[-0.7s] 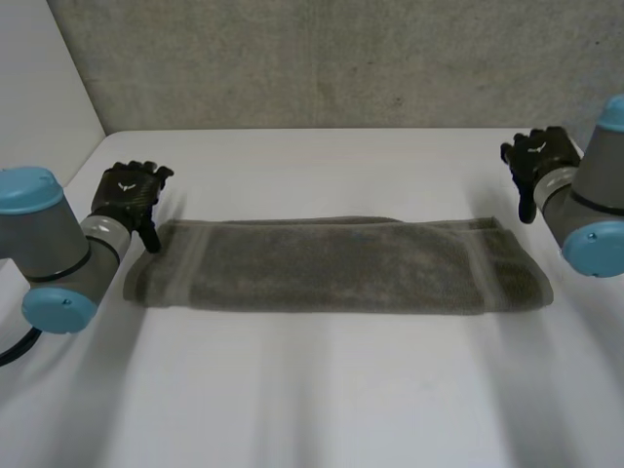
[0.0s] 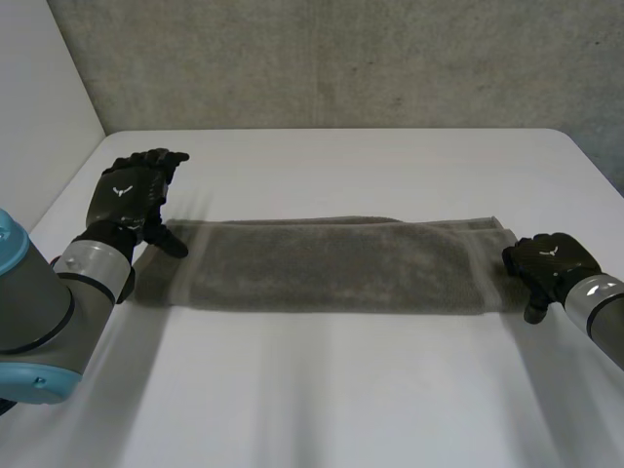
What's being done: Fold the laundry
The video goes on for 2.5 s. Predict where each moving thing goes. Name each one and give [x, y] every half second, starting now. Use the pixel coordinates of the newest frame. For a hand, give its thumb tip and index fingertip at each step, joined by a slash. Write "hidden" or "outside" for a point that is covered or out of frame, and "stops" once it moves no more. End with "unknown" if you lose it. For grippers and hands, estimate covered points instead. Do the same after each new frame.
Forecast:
gray towel: [338, 265] [417, 276] [387, 274] [356, 273] [326, 271] [312, 282]
left robot hand: [183, 254]/[187, 157] [183, 255]/[188, 159] [187, 258]/[193, 161] [191, 260]/[197, 163] [195, 262]/[202, 166] [253, 253]/[256, 157]
right robot hand: [531, 319]/[510, 270] outside outside outside [295, 284]/[279, 259] [346, 277]/[319, 198]

